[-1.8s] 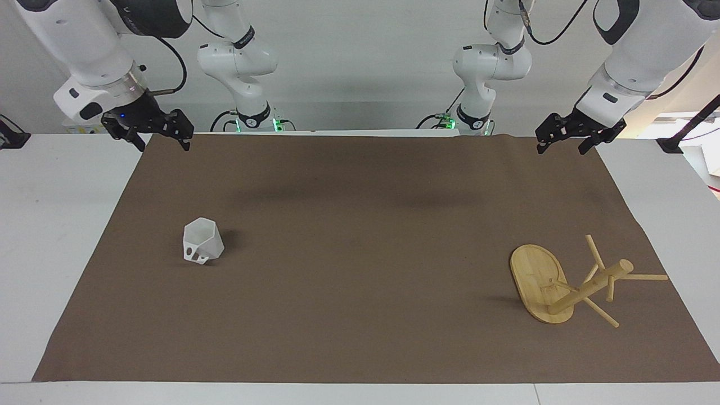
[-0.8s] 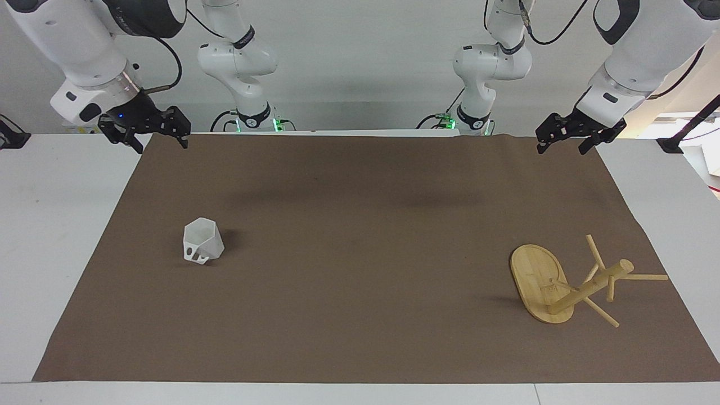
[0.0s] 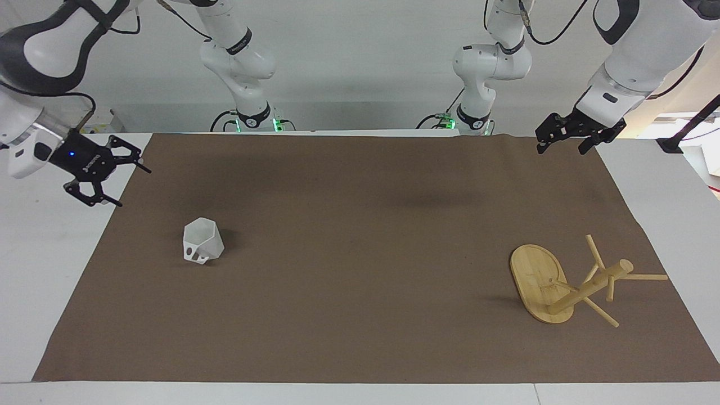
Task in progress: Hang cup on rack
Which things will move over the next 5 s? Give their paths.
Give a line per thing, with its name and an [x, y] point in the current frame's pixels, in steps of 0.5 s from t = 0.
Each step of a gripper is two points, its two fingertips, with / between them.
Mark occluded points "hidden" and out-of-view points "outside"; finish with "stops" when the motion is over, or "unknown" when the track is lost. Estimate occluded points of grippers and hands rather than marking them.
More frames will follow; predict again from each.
white faceted cup: [202, 241] [202, 241] [202, 241] [202, 241] [202, 241] [204, 240] [206, 240] [210, 238] [233, 233] [297, 233] [345, 226]
robot's left gripper: [542, 150]/[581, 150] [542, 150]/[581, 150] [542, 150]/[581, 150] [542, 150]/[581, 150] [542, 150]/[581, 150] [542, 150]/[581, 150] [542, 150]/[581, 150] [542, 150]/[581, 150] [542, 150]/[581, 150] [542, 150]/[581, 150] [524, 143]/[564, 144]
robot's right gripper: [121, 205]/[148, 174] [143, 236]/[159, 204] [165, 245]/[179, 216] [184, 248]/[197, 218] [192, 252]/[205, 223] [200, 253]/[212, 224] [208, 255]/[219, 227] [214, 254]/[224, 228] [237, 248]/[242, 225] [307, 250]/[310, 225] [356, 241]/[358, 215]

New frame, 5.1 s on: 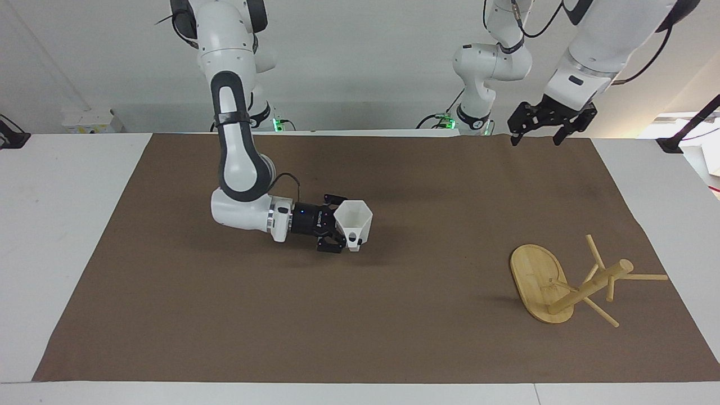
white faceted cup: [353, 224] [377, 216] [380, 215] [378, 214] [377, 214] [378, 217] [398, 226] [446, 247] [487, 257] [507, 260] [520, 273]
robot's left gripper: [516, 142]/[556, 141] [420, 163]/[455, 156] [399, 200]/[432, 192] [386, 207]/[418, 199] [388, 205]/[397, 203] [390, 208]/[391, 208] [402, 214]/[403, 213] [460, 233]/[461, 233] [504, 248]/[505, 247] [510, 242]/[511, 242] [524, 258]/[525, 258]
robot's right gripper: [362, 241]/[364, 216] [383, 235]/[387, 210] [387, 233]/[392, 208] [385, 231]/[389, 207] [383, 231]/[388, 207] [381, 232]/[386, 209] [372, 237]/[380, 208] [345, 240]/[355, 211] [280, 237]/[293, 205] [217, 239]/[238, 208] [167, 206]/[201, 186]

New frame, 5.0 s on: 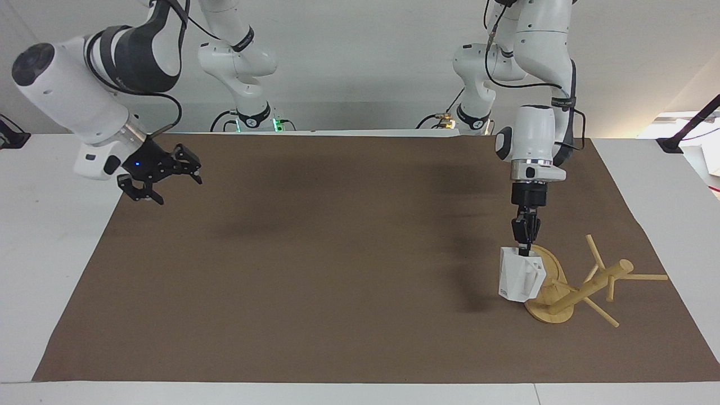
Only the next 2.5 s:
white faceted cup: [521, 275] [534, 282] [546, 287] [554, 296] stops
robot's left gripper: [526, 259]/[526, 259] [536, 266]/[536, 266] [545, 270]/[545, 269] [537, 260]/[541, 248] [544, 209]/[563, 193] [556, 169]/[591, 163]
robot's right gripper: [163, 202]/[199, 183] [126, 147]/[168, 141] [126, 140]/[170, 138] stops

